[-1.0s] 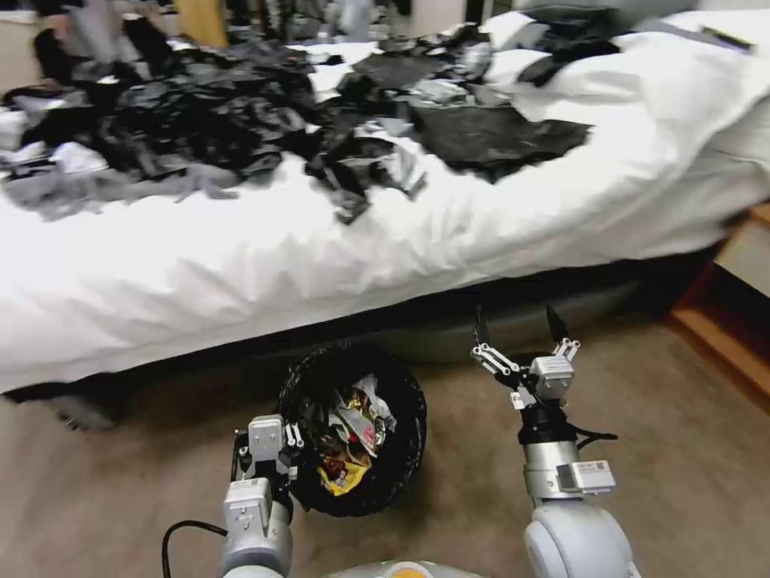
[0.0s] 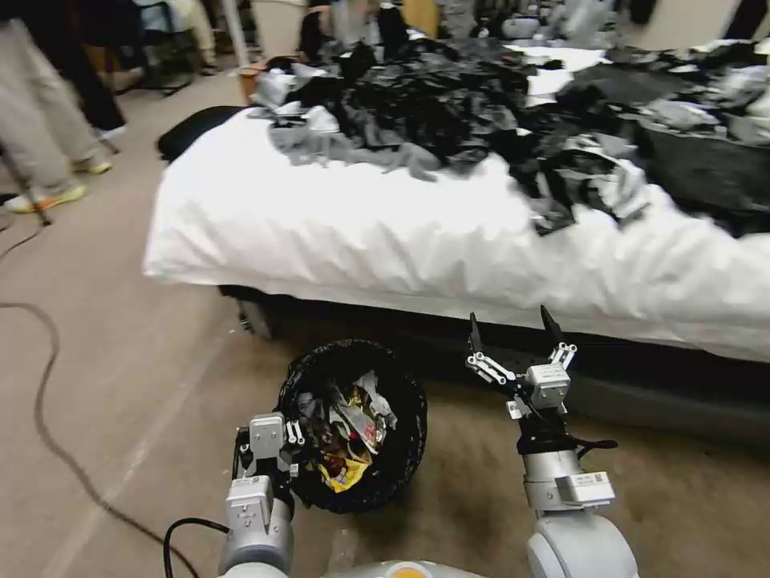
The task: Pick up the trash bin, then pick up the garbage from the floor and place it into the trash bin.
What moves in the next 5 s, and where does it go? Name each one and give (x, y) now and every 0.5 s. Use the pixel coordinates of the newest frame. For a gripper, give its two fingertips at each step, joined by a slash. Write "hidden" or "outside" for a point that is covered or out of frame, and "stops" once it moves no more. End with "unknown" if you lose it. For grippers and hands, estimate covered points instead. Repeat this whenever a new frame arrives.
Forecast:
trash bin with black liner: (353, 426) (353, 424) (351, 413) (348, 408) (348, 407) (350, 407) (346, 407) (334, 416) (331, 425) (332, 432) (331, 439)
robot's left gripper: (284, 398)/(285, 398) (284, 398)/(285, 398) (282, 388)/(283, 388) (278, 383)/(279, 383) (278, 383)/(278, 382) (280, 382)/(280, 382) (273, 382)/(274, 382) (266, 393)/(267, 393) (267, 422)/(268, 422) (276, 427)/(277, 427) (265, 418)/(293, 409)
robot's right gripper: (540, 309)/(472, 316) (537, 308)/(469, 318) (546, 304)/(476, 316) (540, 309)/(471, 321) (532, 310)/(464, 323) (533, 311)/(465, 324) (535, 312)/(466, 324) (537, 313)/(468, 326) (537, 318)/(468, 331) stops

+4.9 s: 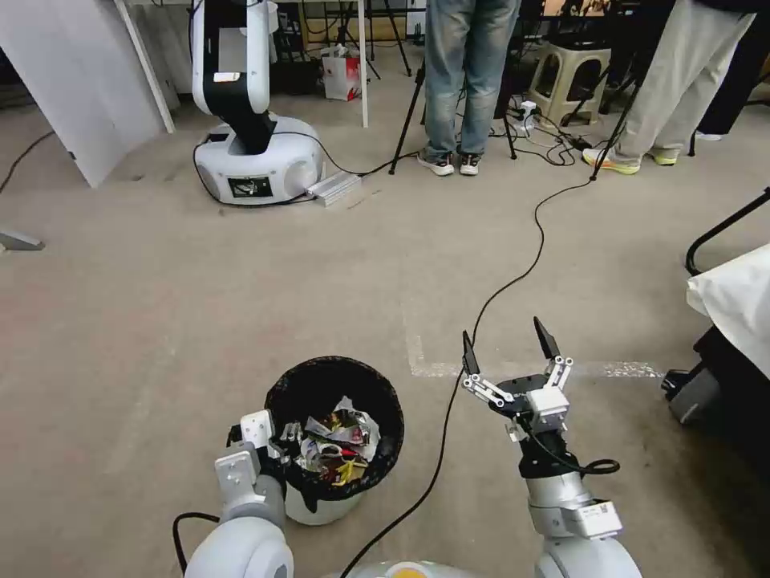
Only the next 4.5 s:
trash bin with black liner: (333, 438) (320, 441) (306, 444) (298, 446) stops
robot's left gripper: (269, 420)/(289, 413) (248, 406)/(301, 389) (235, 385)/(298, 374) (263, 370)/(328, 374) stops

